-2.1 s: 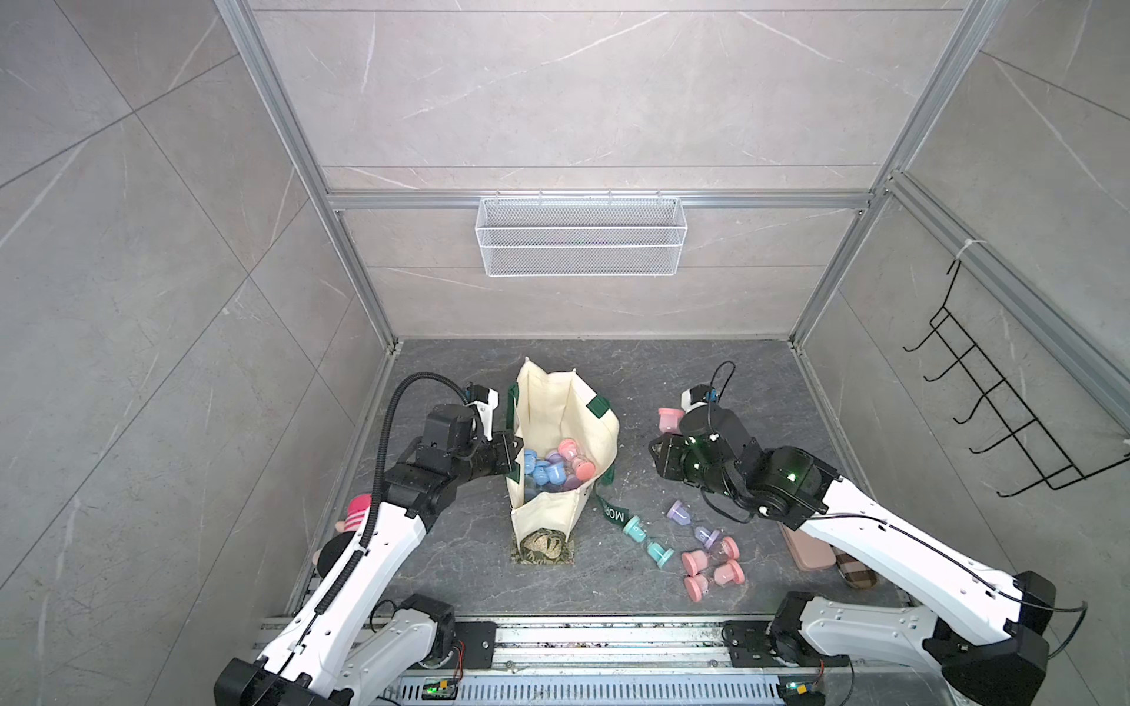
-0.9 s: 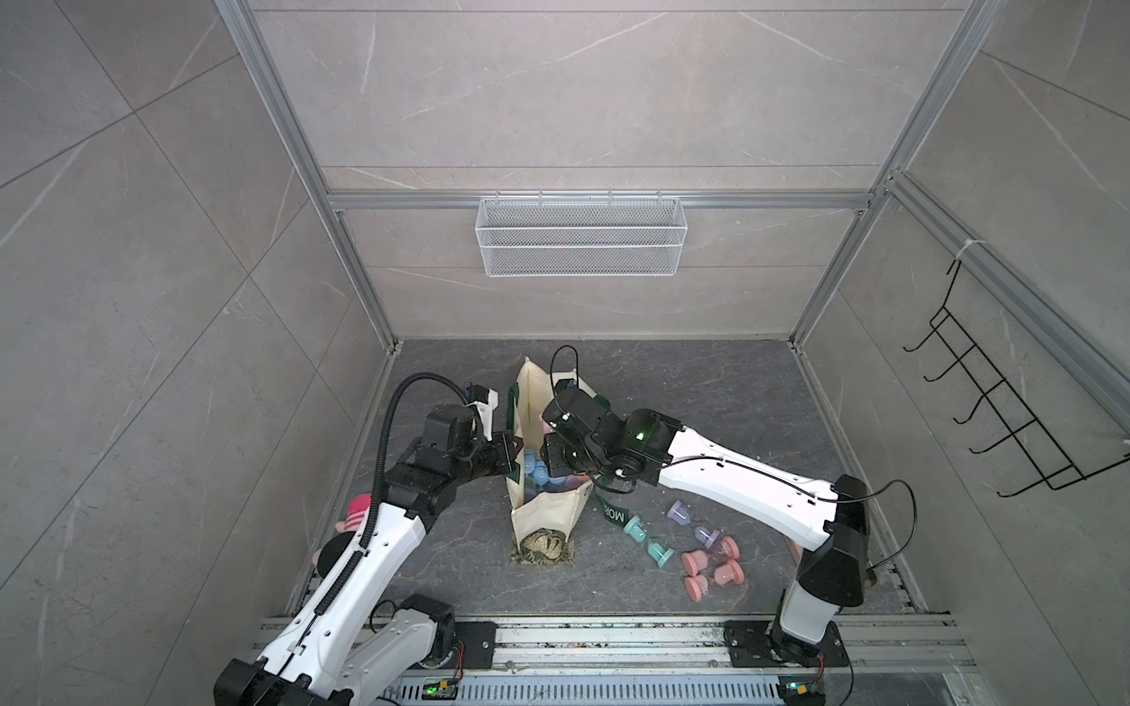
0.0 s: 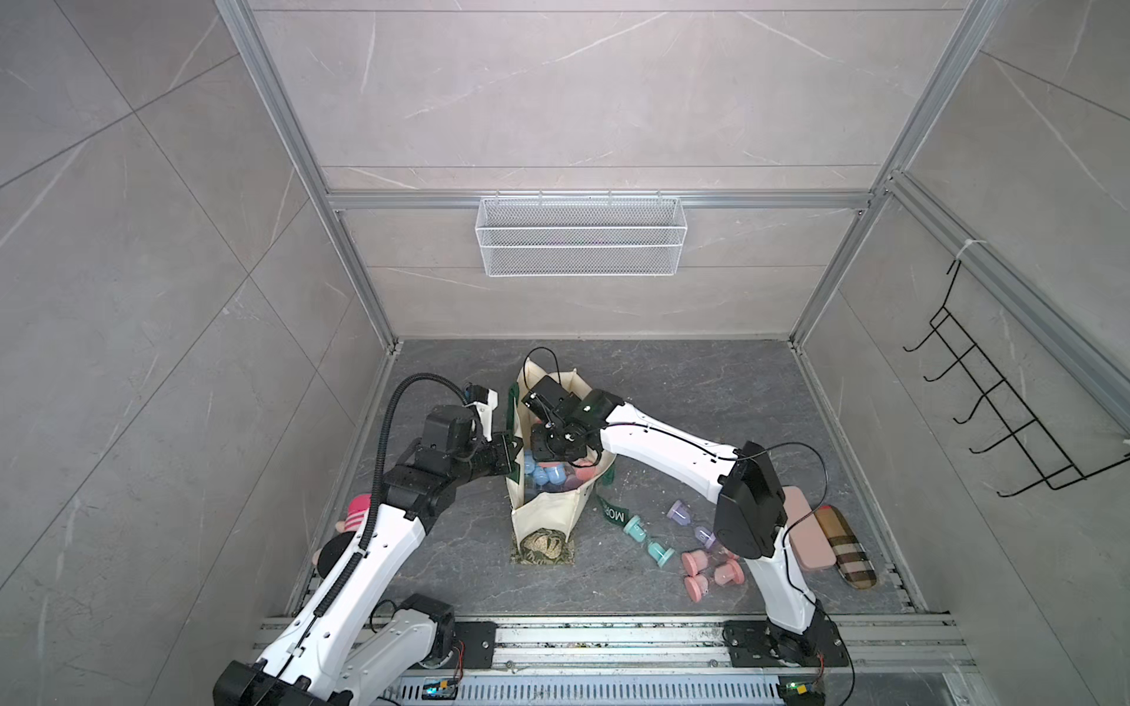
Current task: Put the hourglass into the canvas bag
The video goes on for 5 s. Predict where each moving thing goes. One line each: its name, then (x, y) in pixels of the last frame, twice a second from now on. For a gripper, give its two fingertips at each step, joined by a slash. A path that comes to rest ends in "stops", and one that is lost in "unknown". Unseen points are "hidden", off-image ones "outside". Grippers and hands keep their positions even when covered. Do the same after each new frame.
right gripper: (537, 448)/(556, 448) (531, 445)/(553, 448) (528, 441)/(558, 452) (564, 431)/(593, 435) (628, 453)/(656, 453) (674, 507)/(701, 499) (677, 527)/(705, 517) (680, 524)/(707, 516) (682, 521)/(709, 516) stops

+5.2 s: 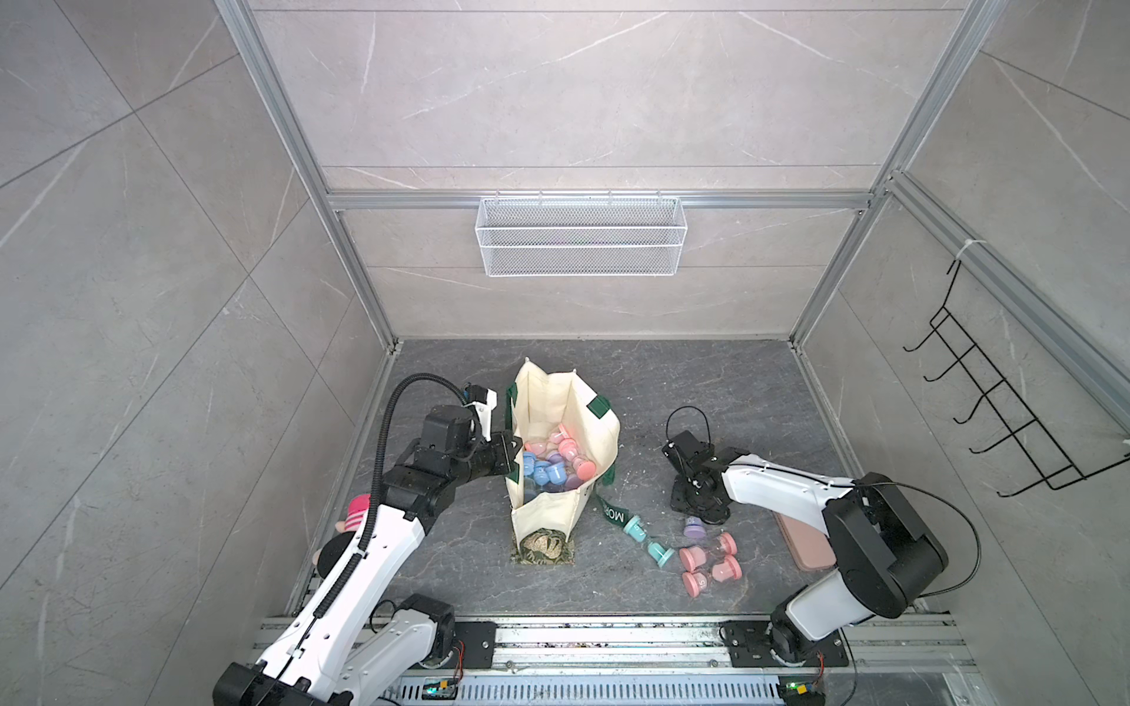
purple hourglass: (696, 515) (693, 510) (696, 507) (681, 460) (641, 427) (586, 402) (564, 417) (545, 430) (545, 435) stops
right gripper: (682, 510)/(704, 512) (681, 505)/(703, 509) (683, 501)/(704, 505) (669, 458)/(689, 459) (629, 427)/(650, 427) (572, 404)/(593, 402) (550, 418)/(572, 416) (533, 428)/(555, 427) (532, 426)/(556, 425) (530, 424)/(557, 423) (585, 438)/(613, 436)

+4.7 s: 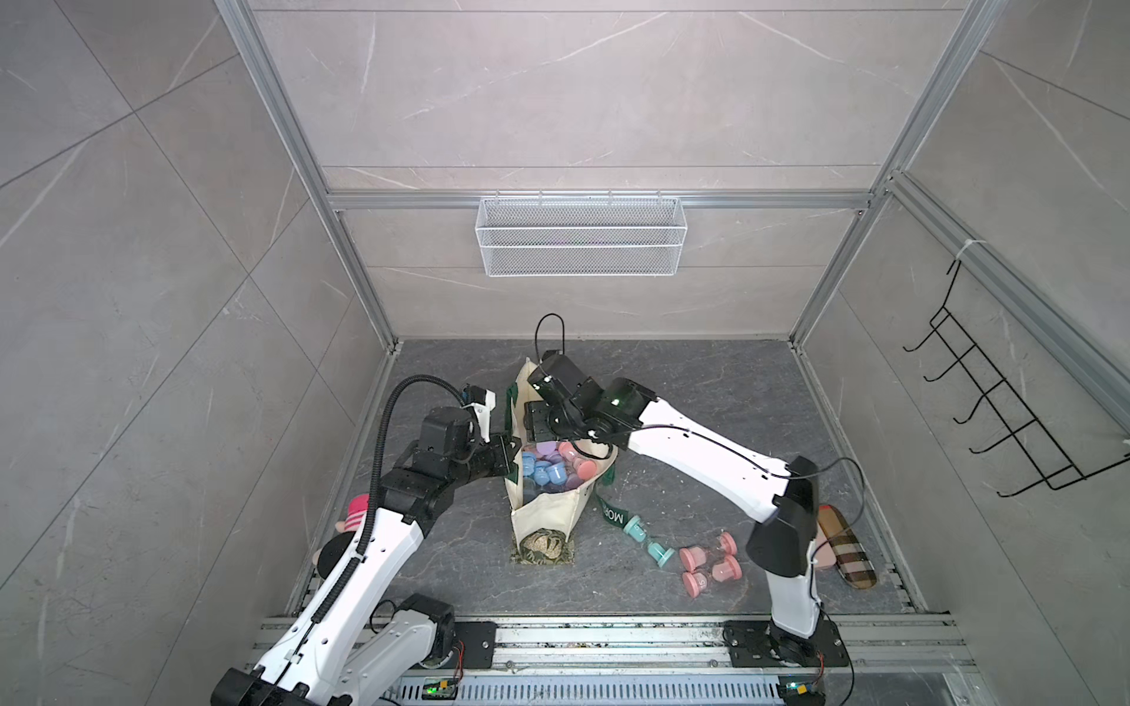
teal hourglass: (648, 542) (648, 542) (648, 542) (648, 542) (648, 542) hidden hidden hidden hidden hidden (657, 455)
right gripper: (530, 424)/(558, 422) (621, 448)/(650, 445) (646, 521)/(673, 510) (642, 541)/(668, 529) (639, 552)/(666, 537) (639, 554)/(663, 540) (637, 552)/(659, 539) (635, 549)/(656, 538) (636, 543)/(656, 532) (646, 514)/(667, 506) (644, 468)/(666, 461)

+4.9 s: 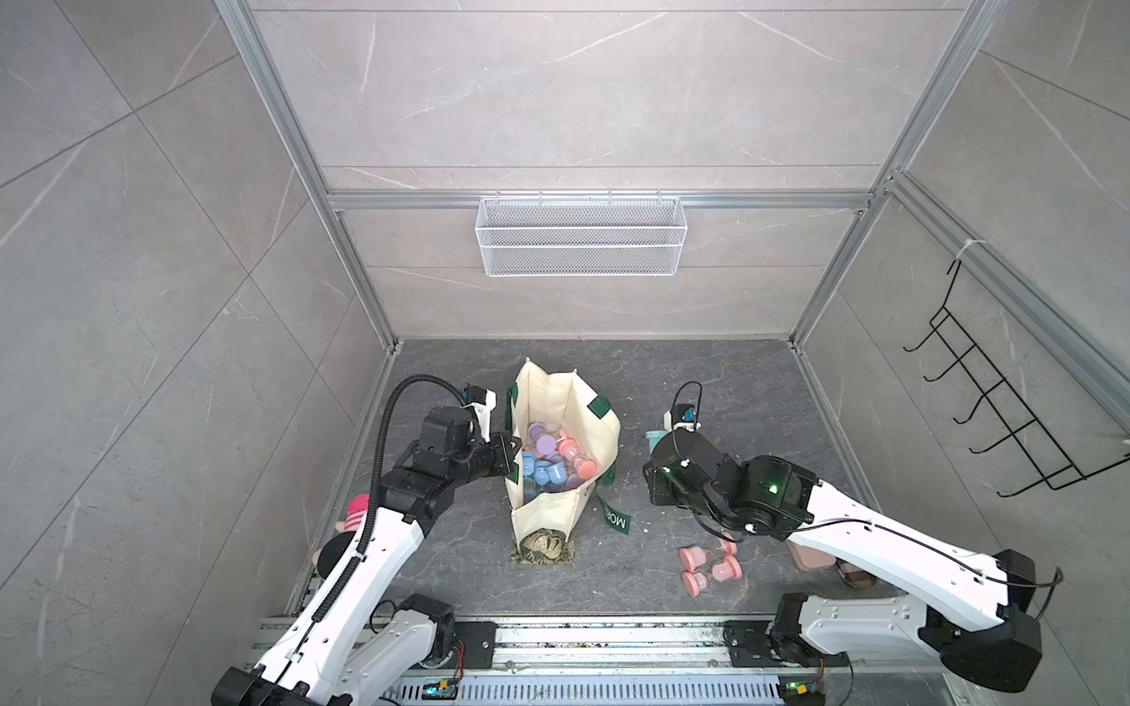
teal hourglass: (662, 461) (637, 431) (583, 409) (551, 417) (544, 427) (537, 445) stops
right gripper: (650, 475)/(671, 468) (623, 441)/(646, 436) (567, 422)/(590, 415) (537, 425)/(560, 420) (531, 434)/(554, 429) (526, 445)/(547, 439) (524, 448)/(546, 443) (524, 447)/(549, 441) (523, 445)/(552, 440) (570, 455)/(600, 451) (630, 467)/(659, 466)

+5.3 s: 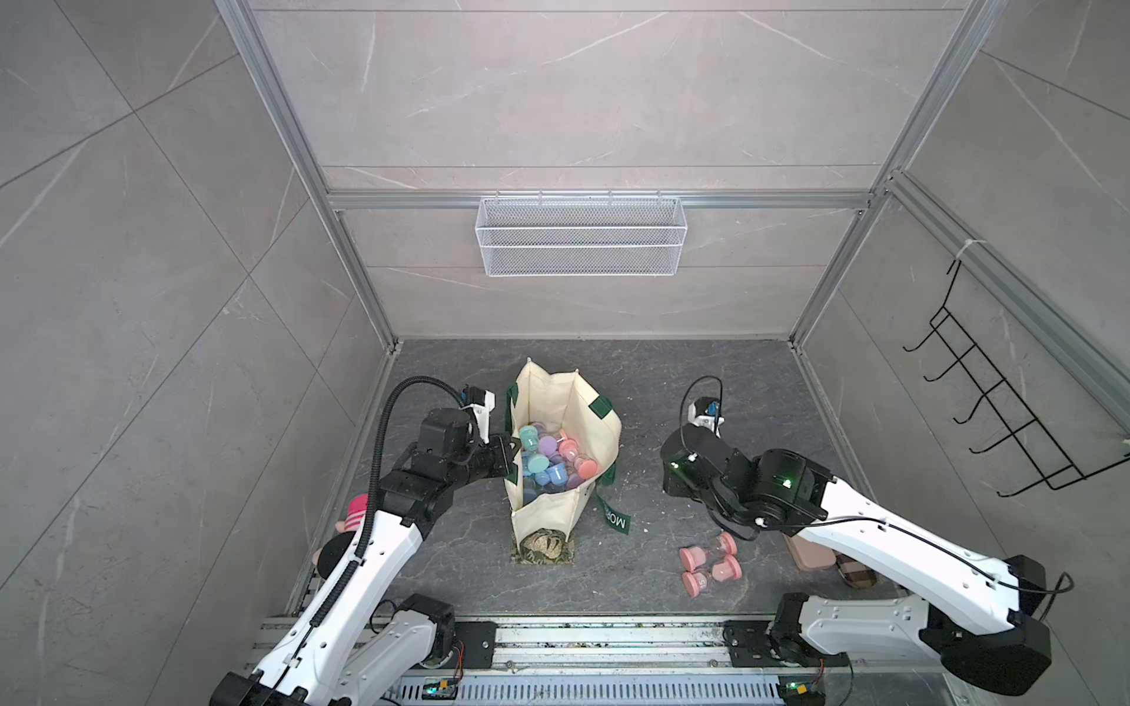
pink hourglass: (708, 552) (708, 552) (708, 552) (707, 552) (704, 552) (700, 549) (689, 540) (688, 525) (686, 497) (662, 432) (601, 420)
right gripper: (666, 475)/(694, 475) (679, 516)/(704, 525) (686, 537)/(710, 550) (689, 542)/(713, 557) (689, 543)/(712, 558) (687, 541)/(707, 555) (678, 533)/(698, 546) (675, 519)/(696, 529) (672, 493)/(693, 501) (648, 437)/(669, 439) (588, 425)/(610, 425)

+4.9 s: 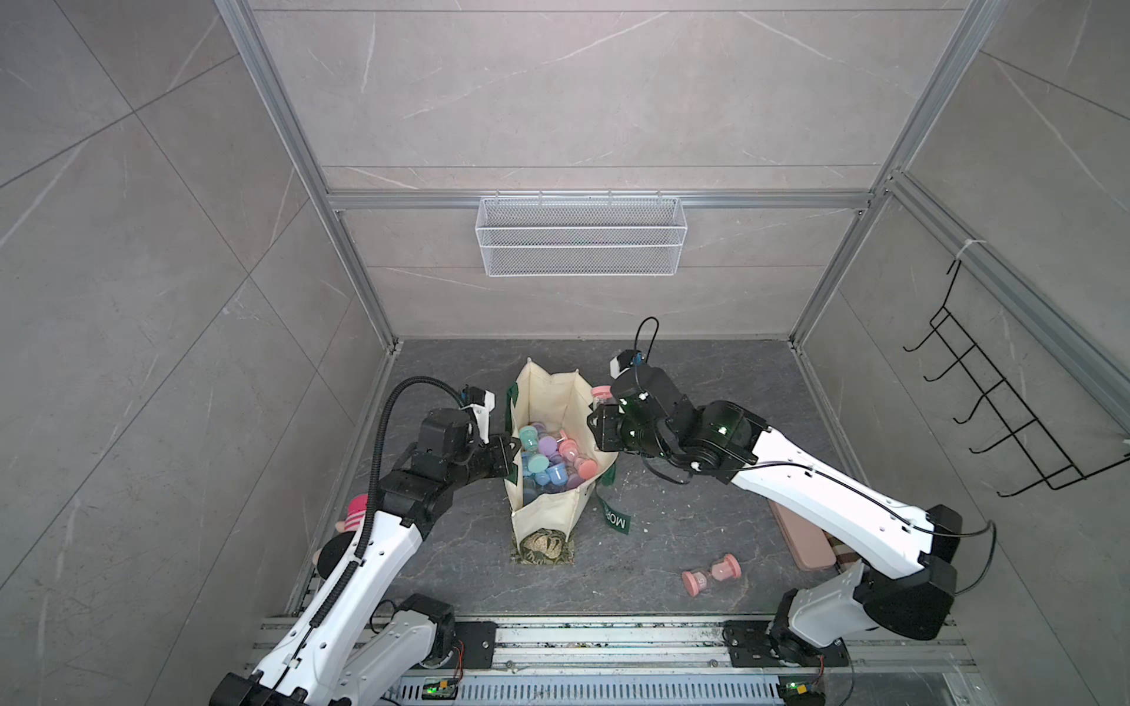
pink hourglass: (604, 417) (588, 434) (572, 452) (565, 461) stops
right gripper: (591, 422)/(613, 422) (575, 439)/(597, 438) (559, 456)/(581, 453) (551, 464)/(574, 461) (550, 461)/(581, 458) (570, 436)/(599, 434) (653, 477)/(679, 480) (692, 522)/(717, 531) (700, 544)/(725, 556) (695, 561)/(720, 574) (688, 572)/(713, 586)

